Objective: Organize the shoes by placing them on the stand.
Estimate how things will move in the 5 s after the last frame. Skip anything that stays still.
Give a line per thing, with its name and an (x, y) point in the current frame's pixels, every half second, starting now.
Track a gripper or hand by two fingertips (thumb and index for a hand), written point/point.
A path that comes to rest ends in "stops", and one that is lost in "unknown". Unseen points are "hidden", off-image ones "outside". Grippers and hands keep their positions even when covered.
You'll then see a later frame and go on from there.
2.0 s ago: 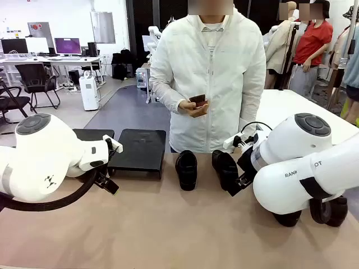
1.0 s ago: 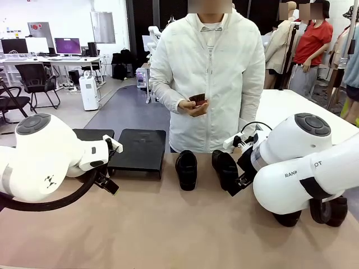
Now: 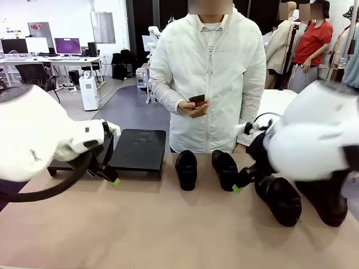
black leather shoe: (279, 197) (279, 197) (279, 197) (279, 197) (279, 197) (276, 188) (257, 157) (219, 113) (216, 113) (215, 113) (217, 116)
red-brown shoe brush: (197, 101) (197, 101) (197, 102) (198, 102) (199, 103) (198, 103) (196, 102) (190, 100) (197, 97) (203, 100) (204, 100)
hand on the left: (194, 104)/(208, 104) (194, 105)/(207, 105) (194, 105)/(207, 106) (195, 105)/(208, 106) (195, 105)/(208, 106) (193, 105)/(208, 105) (192, 104)/(205, 104) (185, 103)/(198, 104) (194, 95)/(207, 97) (203, 98)/(216, 93) (203, 98)/(216, 94)
hand on the right: (234, 156)/(238, 164) (235, 156)/(238, 164) (235, 155)/(239, 163) (243, 151)/(247, 160) (271, 157)/(277, 170) (285, 179)/(302, 194) (266, 149)/(277, 164) (228, 103)/(233, 122) (225, 101)/(231, 121) stops
robot's left gripper: (116, 184)/(97, 174) (70, 151)/(53, 151) outside outside stops
robot's right gripper: (255, 182)/(234, 191) (320, 156)/(293, 149) outside outside outside outside/(358, 123) outside outside/(354, 130) (230, 155)/(206, 147) (222, 153)/(199, 145) (293, 141)/(268, 127)

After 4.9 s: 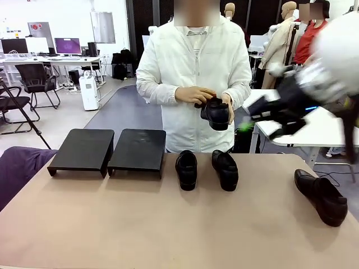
black leather shoe: (215, 113) (225, 126) (234, 138) (243, 151) (252, 163) (262, 176) (271, 188) (278, 198) stops
red-brown shoe brush: (204, 100) (203, 100) (201, 100) (200, 99) (198, 99) (197, 99) stops
hand on the left: (204, 98)/(216, 94) (202, 98)/(214, 95) (200, 99)/(212, 96) (198, 99)/(210, 98) (196, 99)/(208, 99) (194, 99)/(206, 101) (192, 100)/(204, 102) (190, 99)/(202, 103) (189, 98)/(201, 101) (191, 99)/(202, 102) (192, 100)/(203, 103)
hand on the right: (224, 102)/(230, 122) (227, 109)/(233, 127) (230, 115)/(236, 131) (233, 122)/(239, 135) (236, 128)/(242, 140) (239, 135)/(244, 144) (242, 141)/(247, 148) (243, 147)/(248, 153) (236, 151)/(241, 158) stops
robot's right gripper: (265, 141)/(241, 129) (338, 144)/(311, 126) (253, 151)/(229, 146) (332, 118)/(306, 97) (347, 116)/(320, 92) (347, 116)/(320, 92) outside/(339, 87) (295, 158)/(267, 141) (214, 159)/(193, 152) (215, 158)/(193, 152) (212, 162)/(191, 158)

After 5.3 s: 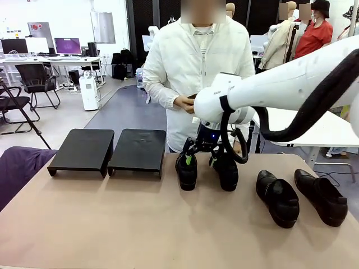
black leather shoe: (186, 170) (186, 170) (184, 170) (181, 170) (183, 175) (188, 184) (172, 203) (155, 213) (145, 216) stops
black leather shoe: (322, 197) (322, 197) (322, 197) (322, 197) (322, 197) (322, 197) (322, 197) (322, 197) (322, 197) (323, 193) (309, 177)
red-brown shoe brush: (195, 99) (198, 100) (199, 101) (200, 102) (200, 103) (201, 103) stops
hand on the left: (193, 101)/(203, 104) (195, 101)/(207, 104) (196, 102)/(208, 105) (197, 103)/(209, 106) (197, 104)/(209, 107) (197, 104)/(210, 107) stops
hand on the right: (234, 152)/(238, 160) (240, 154)/(243, 161) (251, 149)/(254, 156) (262, 145)/(264, 151) (291, 149)/(289, 156) (340, 166)/(334, 175) (340, 184)/(347, 195) (334, 188)/(346, 198) (331, 188)/(345, 197) (333, 185)/(347, 193) (321, 170)/(335, 179)
robot's right gripper: (209, 166)/(188, 163) (204, 173)/(187, 171) (198, 173)/(191, 173) (196, 174)/(195, 174) (192, 172)/(191, 172) (199, 187)/(198, 187) (189, 200)/(188, 199) (162, 226)/(161, 226) (153, 224)/(149, 224) (158, 227)/(139, 224) (165, 218)/(136, 214)

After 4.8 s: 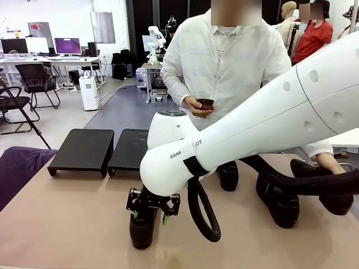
black leather shoe: (324, 186) (287, 163) (251, 139) (222, 120) (221, 120) (221, 120) (222, 120) (229, 118) (231, 117) (233, 116) (228, 112)
red-brown shoe brush: (205, 104) (201, 102) (198, 101) (196, 99) (199, 98) (202, 97) (210, 94) (219, 97) (224, 99) (225, 97) (222, 95)
hand on the left: (201, 105)/(213, 110) (198, 103)/(210, 108) (195, 102)/(207, 105) (193, 100)/(205, 103) (196, 97)/(207, 102) (199, 93)/(209, 100) (207, 89)/(215, 94) (219, 93)/(230, 93) (224, 95)/(235, 93) (225, 93)/(236, 92) (222, 91)/(233, 91)
hand on the right: (337, 179)/(352, 188) (298, 155)/(310, 167) (260, 130)/(269, 145) (229, 111)/(236, 128) (229, 111)/(236, 129) (229, 111)/(235, 129) (229, 111)/(237, 129) (237, 109)/(243, 128) (239, 109)/(246, 126) (241, 108)/(247, 126) (236, 103)/(242, 122)
robot's left gripper: outside outside outside outside outside outside outside outside (33, 132)/(10, 143) (156, 179)/(127, 182) (161, 178)/(133, 182)
robot's right gripper: (162, 223)/(135, 219) (169, 206)/(138, 201) (177, 216)/(143, 213) (149, 225)/(117, 227) (209, 186)/(176, 175) (340, 172)/(310, 141) (353, 159)/(331, 125) (353, 165)/(329, 131) stops

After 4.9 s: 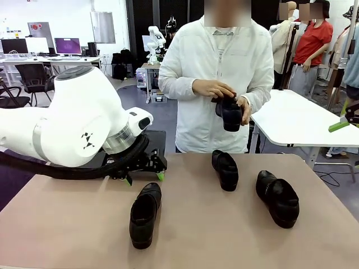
black leather shoe: (145, 216) (145, 216) (145, 216) (145, 216) (146, 215) (135, 194) (100, 174) (50, 174) (37, 182) (47, 169) (59, 145)
black leather shoe: (229, 113) (222, 111) (222, 109) (222, 107) (222, 107) (223, 107) (224, 107) (225, 107) (225, 106) (225, 105) (226, 104)
red-brown shoe brush: (223, 96) (217, 93) (214, 91) (214, 90) (213, 90) (214, 90) (215, 90) (216, 89) (217, 89) stops
hand on the left: (223, 92)/(234, 92) (216, 89)/(227, 87) (214, 87)/(224, 86) (214, 86)/(225, 87) (213, 86)/(224, 86) (213, 86)/(224, 86) (214, 86)/(225, 85) (215, 85)/(226, 84) (216, 85)/(227, 84) stops
hand on the right: (238, 104)/(243, 123) (231, 103)/(236, 121) (230, 100)/(236, 119) (230, 99)/(236, 118) (229, 99)/(236, 118) (231, 98)/(237, 118) (233, 98)/(239, 117) (233, 98)/(239, 117) (233, 97)/(239, 116) stops
robot's left gripper: (161, 178)/(133, 182) (172, 203)/(144, 205) (175, 222)/(148, 221) (171, 226)/(151, 225) (160, 226)/(155, 226) (154, 215)/(153, 215) (112, 180)/(111, 180) (30, 192)/(29, 192) (35, 194)/(34, 193) (43, 178)/(42, 178) (61, 145)/(60, 145)

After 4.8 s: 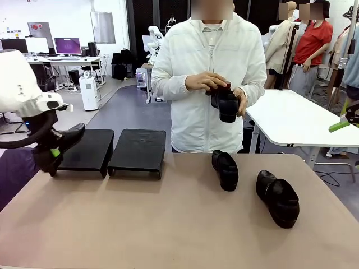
black leather shoe: (58, 147) (61, 142) (63, 138) (63, 140) (65, 143) stops
hand on the left: (217, 84)/(228, 83) (218, 84)/(229, 83) (219, 84)/(230, 83) (219, 85)/(230, 84) (219, 84)/(230, 84) (218, 84)/(229, 84) (217, 84)/(229, 82) (217, 84)/(229, 82) (218, 84)/(229, 82) (218, 81)/(228, 83) (209, 84)/(220, 87)
robot's left gripper: (57, 153)/(56, 153) (63, 146)/(62, 146) (64, 145)/(63, 145) (65, 147)/(64, 147) (73, 144)/(64, 142) (77, 142)/(58, 139) (61, 141)/(40, 137) (32, 139)/(27, 152) (32, 141)/(25, 153) stops

